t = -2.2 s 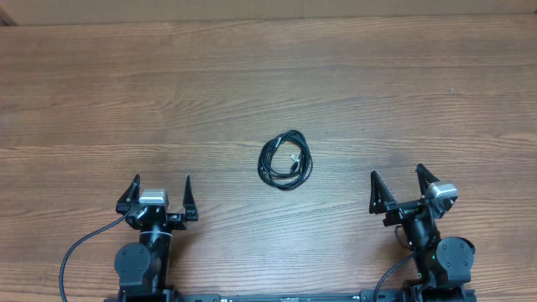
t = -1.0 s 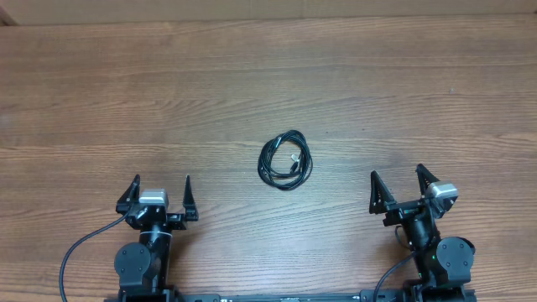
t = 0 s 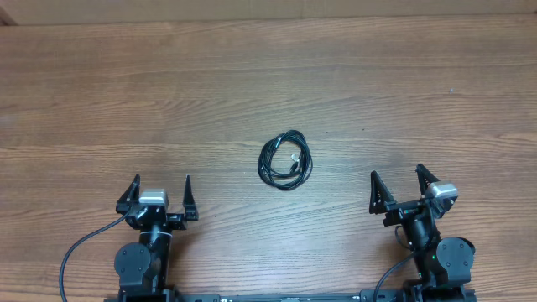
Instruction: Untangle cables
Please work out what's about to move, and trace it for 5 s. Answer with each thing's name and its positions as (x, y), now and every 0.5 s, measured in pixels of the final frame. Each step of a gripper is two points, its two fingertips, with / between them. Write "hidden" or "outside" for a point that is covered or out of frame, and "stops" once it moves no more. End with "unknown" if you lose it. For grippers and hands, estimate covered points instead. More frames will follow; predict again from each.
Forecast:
tangled black cables: (285, 160) (285, 160) (285, 160) (285, 160) (285, 160) (285, 160) (285, 160) (286, 158) (279, 143) (294, 120) (291, 109)
robot's left gripper: (141, 177)/(187, 177) (141, 177)/(187, 177) (137, 177)/(184, 176) (131, 175)/(179, 173) (149, 120)/(196, 125) (245, 110)/(274, 119) (262, 148)/(276, 148) (260, 150)/(268, 150) (261, 144)/(262, 144) (289, 100)/(289, 100) (274, 86)/(274, 86)
robot's right gripper: (374, 172)/(414, 166) (373, 173)/(413, 166) (360, 181)/(394, 174) (368, 172)/(404, 164) (380, 151)/(423, 152) (361, 132)/(398, 138) (357, 134)/(389, 142) (357, 134)/(389, 143) (353, 123)/(383, 132) (313, 101)/(333, 110) (282, 100)/(295, 106)

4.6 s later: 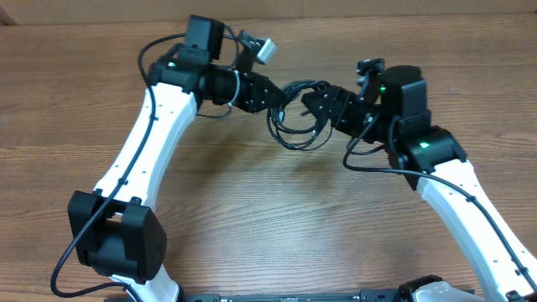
tangled black cables: (299, 115) (289, 107) (279, 100) (273, 97) (276, 100) (288, 99) (300, 97) (314, 96) (313, 97) (289, 100) (264, 102)
robot's left gripper: (284, 96)/(284, 96) (275, 83)/(275, 83) (275, 72)/(275, 72) (270, 67)/(270, 67) (276, 70)/(276, 70) (284, 73)/(284, 73) (282, 76)/(282, 76) (258, 92)/(259, 92) (258, 82)/(258, 82) (264, 63)/(264, 63) (261, 62)/(261, 62)
robot's right gripper: (304, 100)/(322, 108) (280, 100)/(294, 106) (287, 109)/(302, 117) (300, 85)/(309, 96) (284, 75)/(291, 91) (287, 83)/(294, 98) (295, 88)/(295, 88) (363, 71)/(363, 71) (378, 103)/(384, 116) (319, 96)/(337, 110) (268, 108)/(291, 99)

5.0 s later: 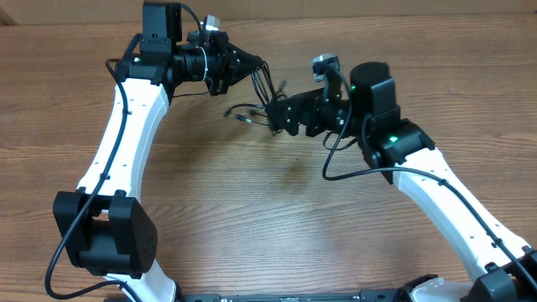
tangled black cables: (264, 102) (267, 109) (283, 111) (297, 109) (306, 110) (306, 110) (307, 112) (302, 110) (299, 99) (281, 90) (267, 89)
robot's left gripper: (261, 62)/(261, 62) (273, 68)/(274, 66) (227, 79)/(242, 66) (282, 91)/(294, 89) (291, 100)/(301, 92) (292, 110)/(306, 101) (305, 112)/(314, 106) (307, 116)/(307, 116) (259, 79)/(259, 79) (234, 47)/(235, 47) (243, 46)/(244, 46)
robot's right gripper: (268, 108)/(291, 99) (259, 103)/(268, 98) (277, 86)/(277, 86) (297, 79)/(297, 79) (298, 80)/(298, 80) (297, 81)/(297, 81) (298, 83)/(298, 83) (299, 84)/(299, 84) (354, 119)/(354, 119) (354, 128)/(365, 134) (306, 87)/(327, 87)

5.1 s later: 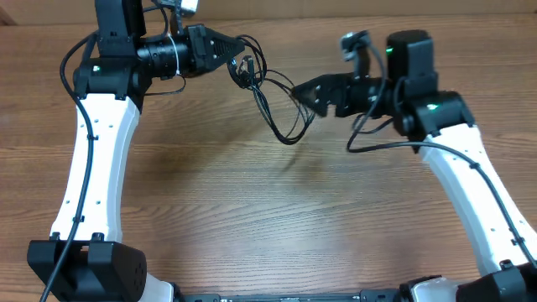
tangled black cables: (267, 90) (264, 91) (265, 86) (267, 91) (256, 100) (239, 107) (239, 114) (233, 128) (232, 129) stops
robot's left gripper: (241, 45)/(242, 45) (241, 47)/(242, 47) (199, 59)/(199, 59) (181, 63)/(181, 63) (202, 58)/(202, 58) (228, 41)/(228, 41) (210, 54)/(211, 54) (194, 71)/(194, 71) (194, 80)/(194, 80) (186, 94)/(186, 93) (157, 96)/(157, 95)
robot's right gripper: (295, 94)/(316, 90) (246, 118)/(259, 107) (267, 97)/(267, 97) (299, 82)/(299, 82) (325, 76)/(341, 82) (306, 85)/(325, 88) (277, 96)/(294, 91) (245, 108)/(265, 106) (219, 109)/(232, 109) (238, 127)/(238, 127) (252, 148)/(252, 148)

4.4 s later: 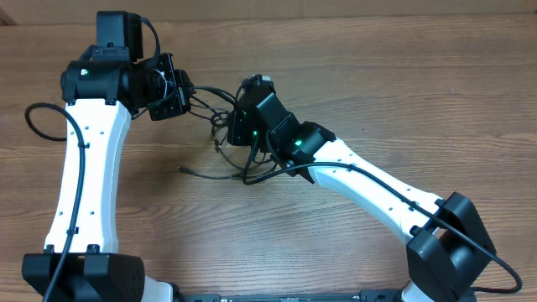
tangled black cables: (232, 133) (230, 132) (229, 131) (227, 130) (223, 134) (222, 137) (222, 137) (218, 138) (211, 142) (206, 147) (216, 127)
robot's left gripper: (190, 90)/(190, 90) (165, 96)/(165, 95) (175, 86)/(175, 85) (205, 88)/(205, 87) (197, 103)/(197, 103) (196, 104)/(196, 104) (195, 105)/(195, 105) (195, 107)/(195, 107) (169, 109)/(169, 109) (175, 103)/(175, 103) (206, 65)/(206, 65)
robot's right gripper: (234, 121)/(235, 121) (247, 143)/(247, 143) (245, 133)/(254, 125) (243, 114)/(254, 113) (233, 128)/(240, 128) (225, 142)/(236, 141) (218, 141)/(223, 140) (222, 138)/(222, 138) (212, 151)/(212, 151) (221, 139)/(223, 136) (257, 115)/(281, 109)

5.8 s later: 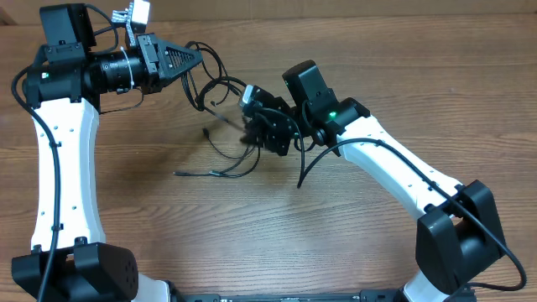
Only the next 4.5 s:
tangled black cables: (220, 113) (222, 114) (224, 116) (225, 118) (227, 123) (222, 133) (212, 137) (215, 124) (221, 106) (224, 98)
robot's left gripper: (199, 55)/(199, 55) (202, 66)/(202, 66) (201, 74)/(201, 74) (219, 72)/(219, 72) (217, 65)/(217, 65) (196, 59)/(196, 58) (176, 75)/(176, 75) (148, 86)/(148, 85) (201, 18)/(201, 17) (205, 19)/(205, 19)
robot's right gripper: (243, 137)/(245, 131) (238, 117)/(238, 117) (234, 93)/(234, 93) (212, 85)/(212, 85) (207, 92)/(207, 92) (199, 124)/(199, 124) (218, 126)/(238, 102) (196, 132)/(219, 120) (196, 110)/(218, 106) (192, 81)/(212, 78)

